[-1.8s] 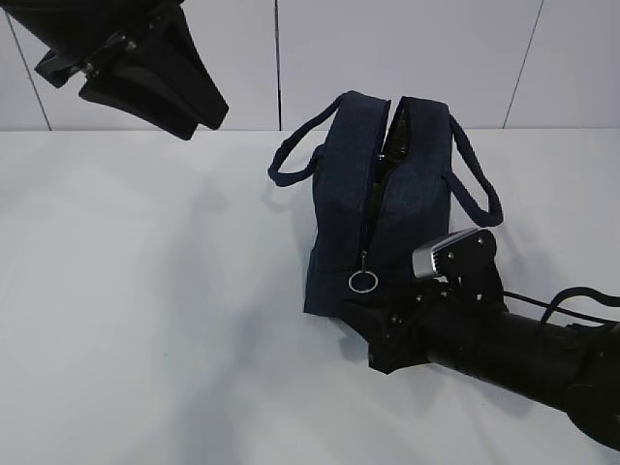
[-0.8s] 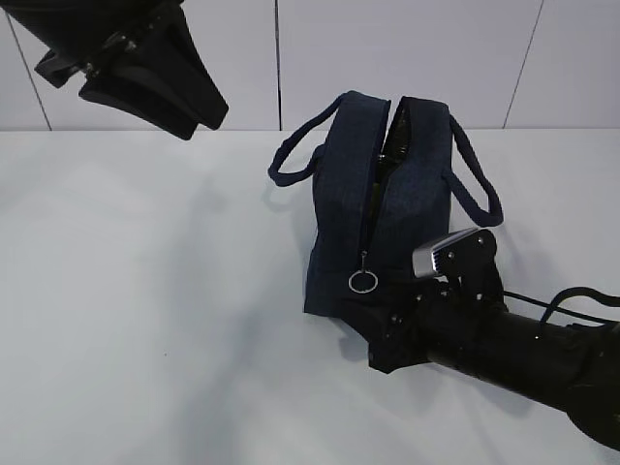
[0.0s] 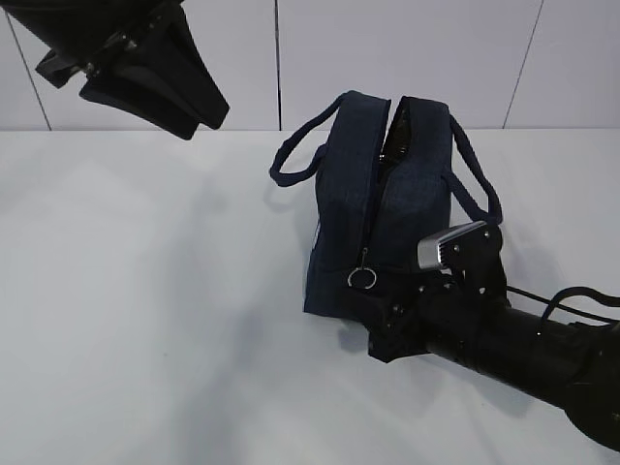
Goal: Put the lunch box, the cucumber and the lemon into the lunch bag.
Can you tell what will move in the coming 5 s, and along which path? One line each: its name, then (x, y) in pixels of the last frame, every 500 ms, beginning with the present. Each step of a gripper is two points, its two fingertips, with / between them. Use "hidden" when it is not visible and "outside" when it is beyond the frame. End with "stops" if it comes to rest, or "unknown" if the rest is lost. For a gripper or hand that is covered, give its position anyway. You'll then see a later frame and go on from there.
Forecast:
robot's right gripper: (347, 295)/(373, 283) (347, 295)/(373, 282) (346, 294)/(373, 282) (353, 279)/(380, 265) (336, 292)/(362, 274) (331, 298)/(356, 279) (328, 307)/(353, 289) (333, 285)/(359, 272) (332, 281)/(351, 272) (319, 282)/(337, 272) (314, 274)/(332, 266)

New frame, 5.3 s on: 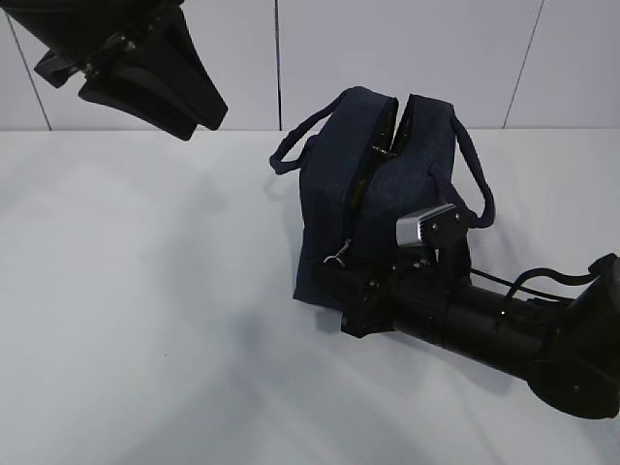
robot's left gripper: (199, 132)/(221, 124) (169, 147)/(192, 146) (182, 187)/(204, 193) (189, 215)/(210, 222) (230, 233)/(247, 241) (271, 201)/(286, 208) (282, 244)/(296, 253) (294, 259)/(307, 269) (312, 266)/(324, 276) (320, 265)/(332, 274) (327, 267)/(328, 267)
robot's right gripper: (316, 273)/(330, 266) (323, 269)/(324, 269) (323, 270)/(324, 270) (331, 270)/(332, 269) (336, 262)/(337, 262) (343, 261)/(344, 261) (347, 257)/(348, 257) (351, 253)/(352, 253) (353, 250)/(355, 249) (354, 248)/(356, 248) (355, 244)/(356, 244)

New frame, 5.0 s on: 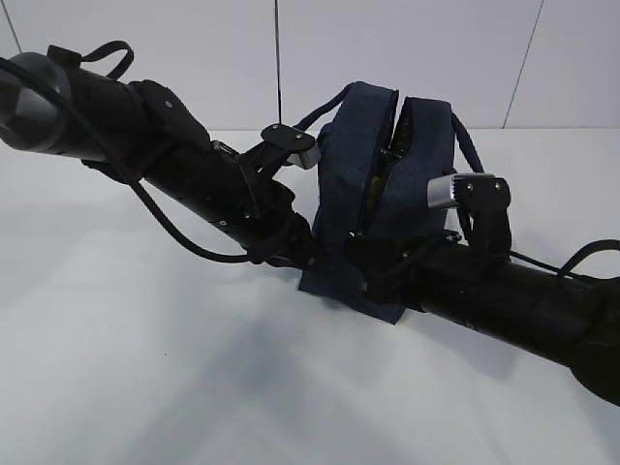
robot's left gripper: (327, 266)/(327, 266) (322, 284)/(322, 284) (319, 283)/(319, 283) (318, 283)/(318, 283) (319, 283)/(319, 283) (319, 282)/(319, 282) (320, 282)/(320, 282) (312, 235)/(329, 246) (329, 135)/(356, 141) (339, 155)/(369, 157) (360, 176)/(376, 175)
robot's right gripper: (355, 245)/(356, 245) (359, 221)/(360, 221) (365, 186)/(366, 186) (364, 154)/(366, 154) (388, 116)/(389, 116) (405, 79)/(407, 79) (439, 83)/(441, 83) (442, 82)/(443, 82) (442, 83)/(443, 83) (442, 86)/(443, 87) (444, 92)/(445, 93)

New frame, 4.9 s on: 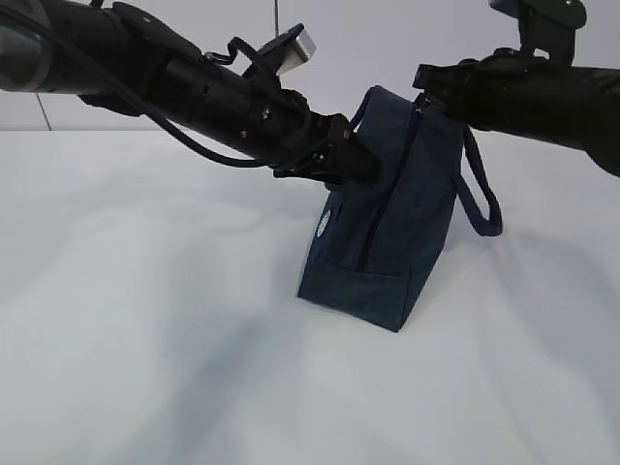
navy lunch bag: (387, 208) (386, 211) (385, 224) (381, 236) (376, 245) (372, 245) (370, 242) (368, 238) (363, 239) stops
robot's left gripper: (353, 177)/(381, 175) (359, 198)/(360, 199) (343, 220)/(344, 221) (327, 226)/(328, 226) (321, 229)/(322, 230) (318, 233)/(319, 233) (305, 212)/(327, 222) (305, 133)/(342, 135) (322, 171)/(357, 171) (341, 170)/(341, 170) (340, 171)/(340, 171)
robot's right gripper: (443, 90)/(444, 90) (446, 86)/(447, 86) (453, 81)/(454, 81) (458, 112)/(459, 112) (456, 151)/(457, 152) (433, 170)/(434, 170) (423, 119)/(424, 120) (419, 110)/(420, 111) (411, 110)/(412, 111) (410, 109)/(411, 109) (413, 141)/(414, 141)

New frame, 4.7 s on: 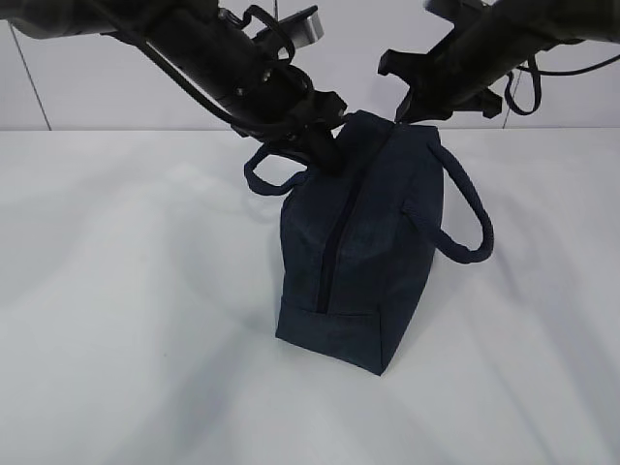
robot's left gripper: (341, 170)/(341, 170) (340, 171)/(340, 171) (338, 172)/(338, 172) (326, 173)/(345, 173) (248, 154)/(278, 147) (143, 95)/(182, 93) (6, 50)/(52, 48) outside outside stops
robot's right gripper: (411, 119)/(412, 119) (411, 146)/(413, 147) (407, 157)/(409, 158) (395, 82)/(428, 89) outside outside outside outside outside stops

